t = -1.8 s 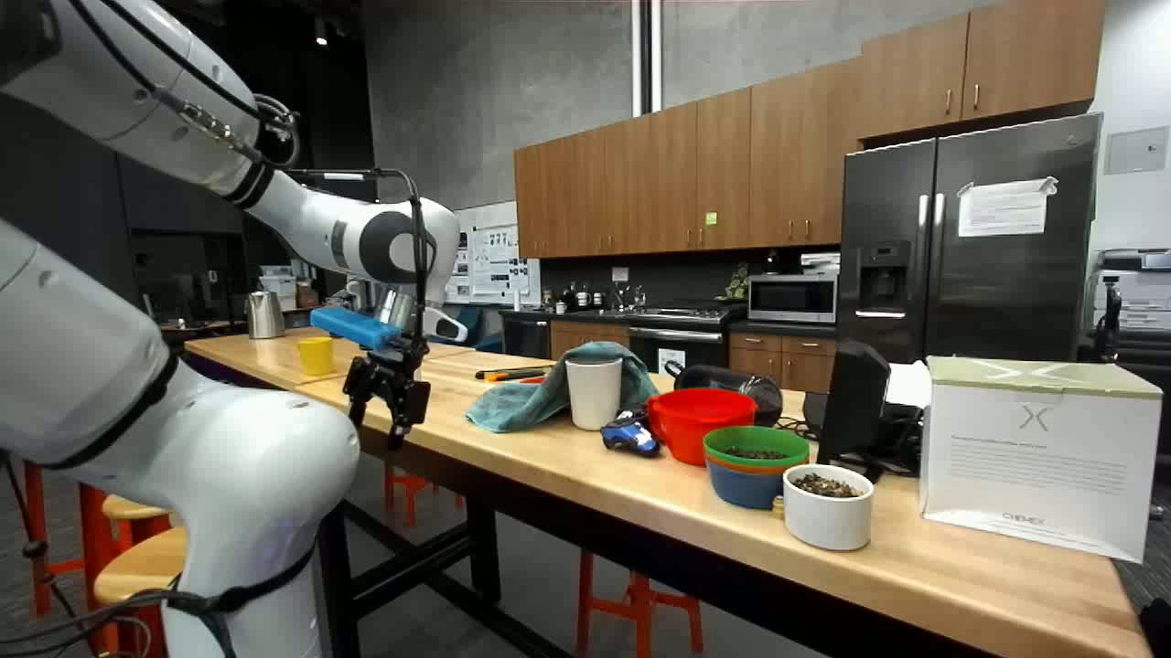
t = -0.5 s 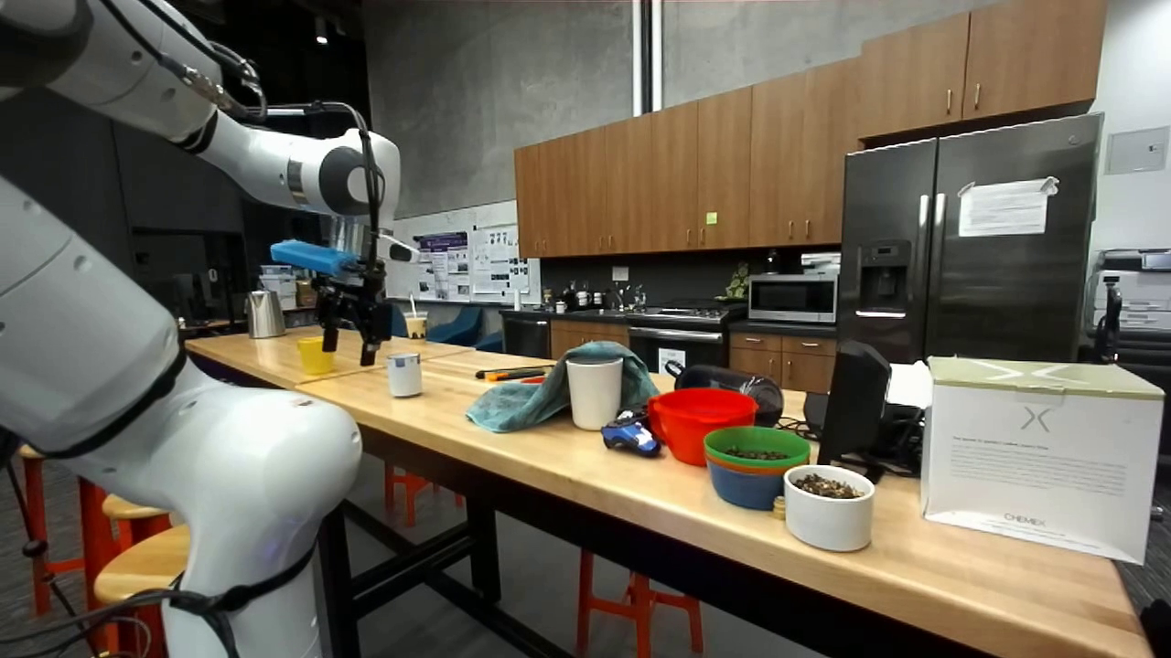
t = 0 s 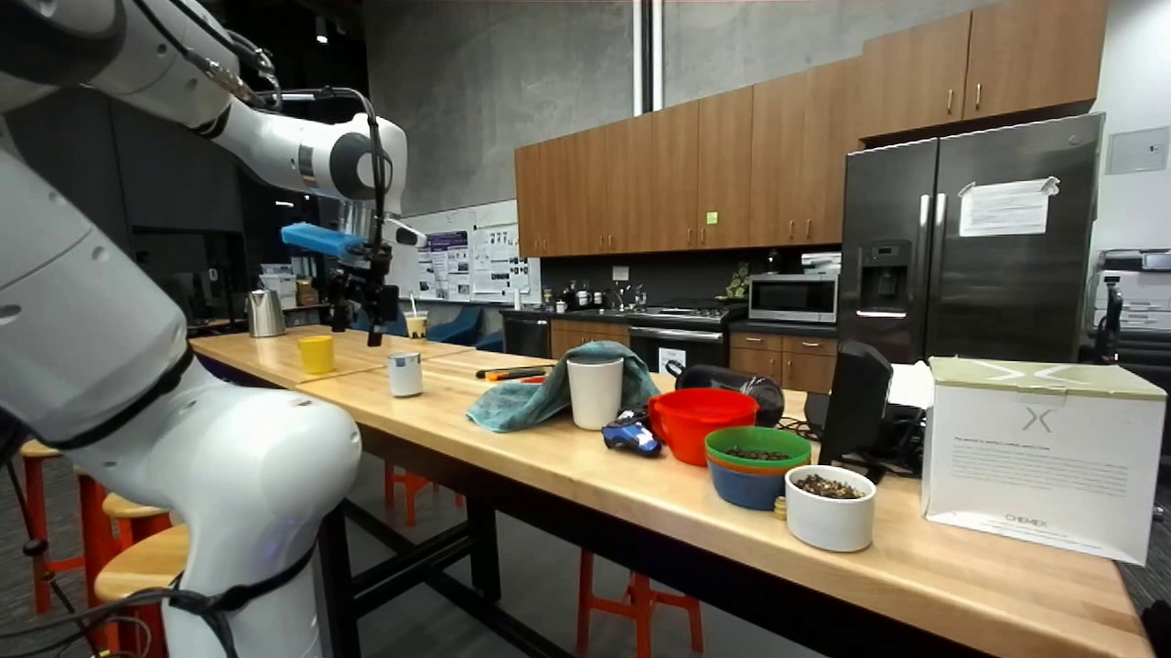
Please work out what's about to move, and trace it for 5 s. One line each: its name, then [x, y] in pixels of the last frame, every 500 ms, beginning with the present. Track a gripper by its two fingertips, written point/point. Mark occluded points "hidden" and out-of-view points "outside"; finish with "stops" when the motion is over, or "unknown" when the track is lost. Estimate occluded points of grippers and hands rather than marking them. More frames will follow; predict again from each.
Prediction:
gripper: [374, 347]/[341, 334] [398, 334]/[369, 319] [408, 330]/[381, 314] [408, 328]/[385, 312] [455, 331]/[437, 312] [471, 335]/[454, 316] stops

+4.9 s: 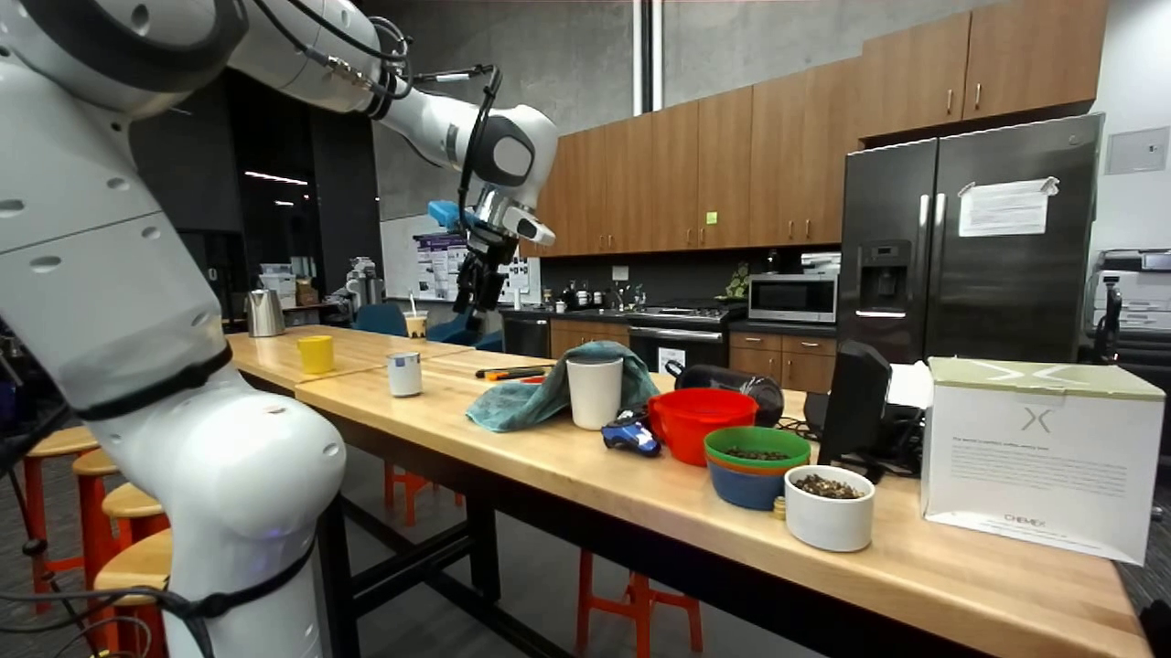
gripper: [471, 332]/[458, 315] [471, 332]/[458, 315] [494, 331]/[481, 312] [437, 303]/[430, 286] [425, 300]/[421, 284] [458, 292]/[455, 276] [475, 286]/[474, 270] [489, 284]/[491, 267] [504, 284]/[508, 267] [511, 284]/[516, 267] [512, 284]/[518, 268]

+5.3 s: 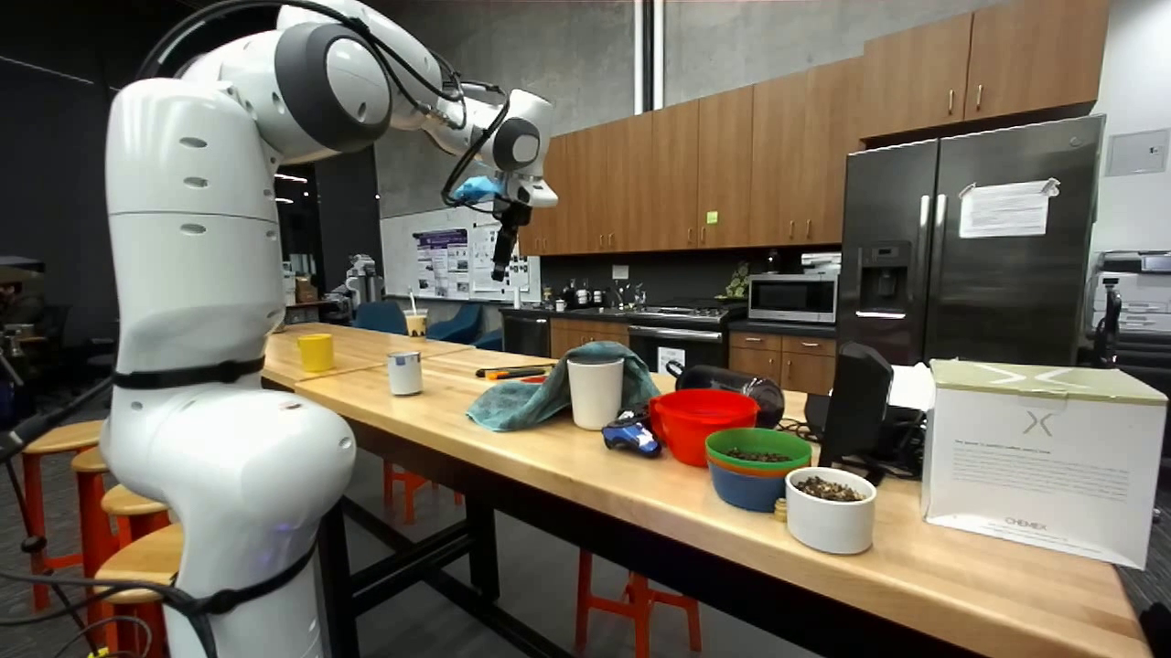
gripper: [498, 281]/[504, 267] [477, 267]/[480, 254] [473, 267]/[476, 254] [474, 268]/[477, 255] [475, 269]/[478, 257] [517, 264]/[523, 248] [544, 250]/[551, 232] [550, 252]/[557, 234] [528, 296]/[538, 278] [518, 318]/[530, 299] [515, 320]/[527, 301]

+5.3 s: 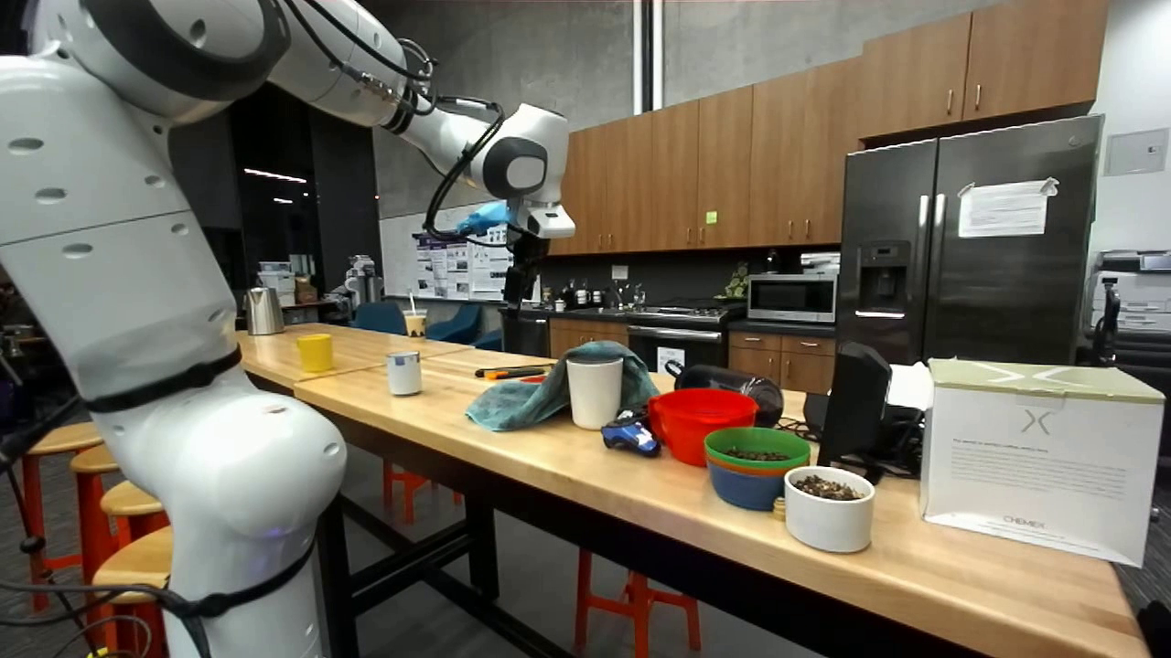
gripper: [513, 320]/[525, 301] [547, 322]/[561, 302] [566, 319]/[582, 298] [564, 316]/[583, 296] [588, 311]/[607, 290] [609, 308]/[628, 284] [606, 318]/[624, 295] [606, 324]/[623, 300] [605, 338]/[622, 314] [605, 343]/[622, 320] [602, 352]/[618, 331]

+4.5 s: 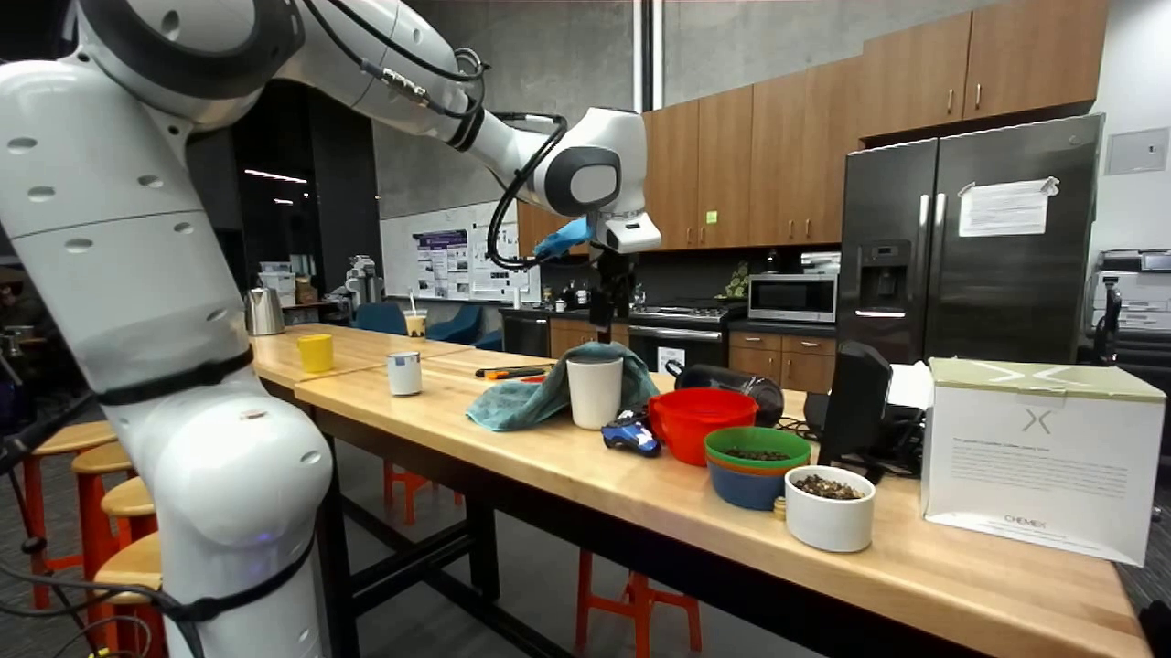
gripper: [605, 344]/[622, 321] [602, 353]/[618, 332] [596, 356]/[612, 337] [590, 357]/[605, 338] [585, 362]/[600, 345] [576, 353]/[590, 337] [569, 352]/[583, 336] [562, 352]/[577, 336] [552, 345]/[570, 328] [564, 344]/[580, 326] [596, 345]/[608, 325]

